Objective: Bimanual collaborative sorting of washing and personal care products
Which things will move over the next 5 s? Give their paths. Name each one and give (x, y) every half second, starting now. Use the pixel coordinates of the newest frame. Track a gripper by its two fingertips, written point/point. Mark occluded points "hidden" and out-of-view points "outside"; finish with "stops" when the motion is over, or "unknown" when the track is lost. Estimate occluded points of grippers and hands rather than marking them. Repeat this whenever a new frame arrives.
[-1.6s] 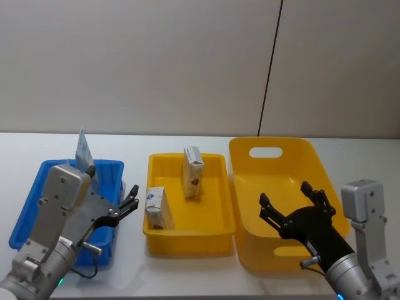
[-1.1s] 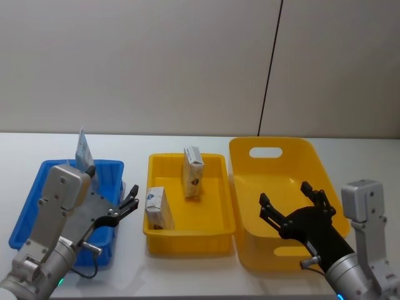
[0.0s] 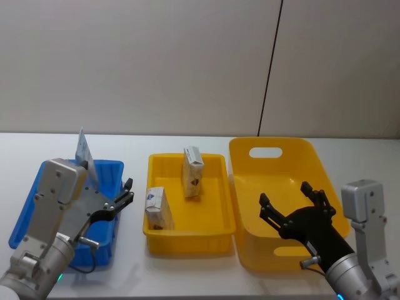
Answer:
blue and white cleanser tube: hidden hidden hidden (73, 205) (74, 205) (72, 203) (73, 191) (84, 165) (106, 139) (134, 127) (166, 129)
robot's left gripper: (87, 164)/(130, 182) (70, 164)/(113, 178) (55, 169)/(97, 180) (44, 176)/(86, 184) (51, 181)/(87, 187) (60, 187)/(77, 188) (64, 182)/(74, 184) (80, 148)/(89, 151) (103, 120)/(112, 124) (135, 109)/(143, 114) (169, 112)/(176, 118)

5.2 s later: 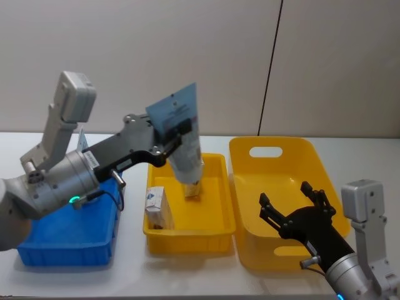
blue and white cleanser tube: (179, 131) (199, 140) (209, 145) (211, 146) (213, 147) (213, 147) (213, 147) (213, 147) (212, 147) stops
robot's left gripper: (183, 116)/(190, 123) (209, 126)/(215, 134) (217, 129)/(222, 137) (219, 130)/(224, 138) (220, 130)/(225, 139) (220, 130)/(225, 139) (220, 130)/(225, 139) (220, 130)/(225, 139) (220, 130)/(225, 139) (220, 130)/(225, 139) (217, 122)/(232, 146)
robot's right gripper: (262, 196)/(302, 184) (261, 196)/(302, 184) (251, 198)/(291, 181) (236, 205)/(274, 180) (233, 199)/(270, 170) (226, 195)/(261, 164) (213, 193)/(245, 161) (198, 190)/(228, 157) (190, 184)/(215, 155) (192, 177)/(207, 160) (195, 173)/(204, 162)

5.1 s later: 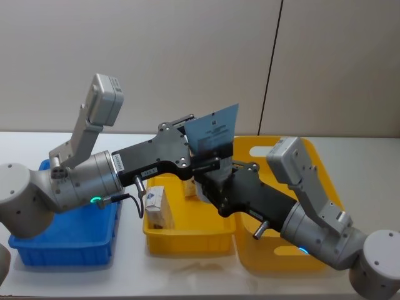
blue and white cleanser tube: (211, 150) (240, 143) (270, 137) (299, 130) (304, 142) (298, 171) (275, 192) (259, 202) stops
robot's left gripper: (216, 121)/(233, 148) (213, 117)/(235, 153) (213, 117)/(235, 153) (213, 117)/(235, 153) (213, 117)/(235, 153) (213, 117)/(235, 153) (213, 117)/(235, 153) (213, 117)/(235, 153) (213, 117)/(235, 153) (204, 122)/(228, 157) (182, 135)/(211, 165)
robot's right gripper: (196, 172)/(204, 162) (212, 163)/(219, 156) (251, 147)/(258, 142) (288, 144)/(296, 141) (294, 156)/(301, 154) (285, 159)/(305, 153) (283, 157)/(318, 147) (287, 152)/(323, 142) (289, 150)/(325, 140) (285, 158)/(322, 147) (275, 175)/(313, 164)

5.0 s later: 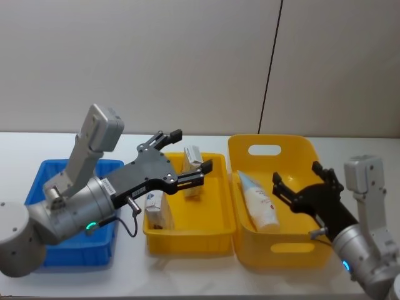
robot's left gripper: (182, 135)/(211, 165) (158, 146)/(191, 173) (132, 158)/(168, 181) (105, 167)/(144, 188) (97, 170)/(137, 190) stops
robot's right gripper: (275, 175)/(313, 164) (264, 192)/(304, 180) (262, 196)/(302, 184) (262, 196)/(302, 183) (261, 195)/(302, 183) (250, 195)/(289, 181) (226, 194)/(263, 179) (205, 197)/(240, 180) (187, 203)/(220, 184) (175, 207)/(207, 187) (172, 205)/(206, 186)

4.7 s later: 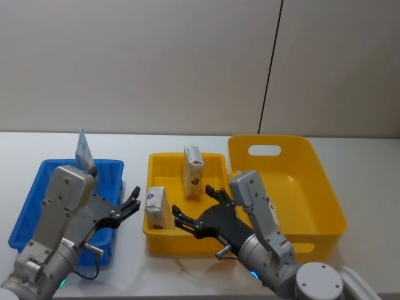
robot's right gripper: (173, 208)/(205, 188) (172, 203)/(206, 185) (170, 203)/(206, 186) (168, 206)/(205, 190) (167, 210)/(205, 193) (162, 213)/(200, 197) (161, 212)/(197, 196) (159, 210)/(193, 193) (157, 208)/(189, 189) (155, 209)/(186, 190) (153, 208)/(183, 189)

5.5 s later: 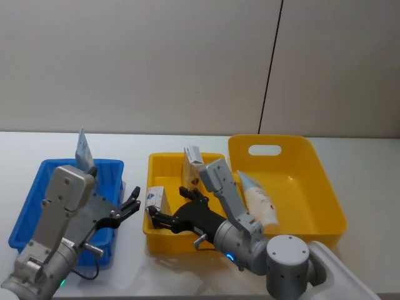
blue and white cleanser tube: (259, 202) (259, 202) (259, 202) (259, 202) (259, 202) (259, 202) (259, 202) (259, 202) (259, 202) (268, 204) (276, 205)
small white soap box: (159, 211) (160, 211) (162, 208) (165, 203) (171, 198) (183, 182) (198, 157) (224, 142) (258, 151) (258, 186) (258, 221)
robot's right gripper: (149, 209)/(178, 189) (144, 209)/(173, 189) (151, 206)/(167, 194) (161, 202)/(168, 197) (173, 197)/(175, 195) (185, 179)/(187, 177) (202, 154)/(205, 152) (231, 138)/(234, 136) (262, 138)/(270, 135) (266, 144)/(293, 135) (265, 148)/(303, 135)

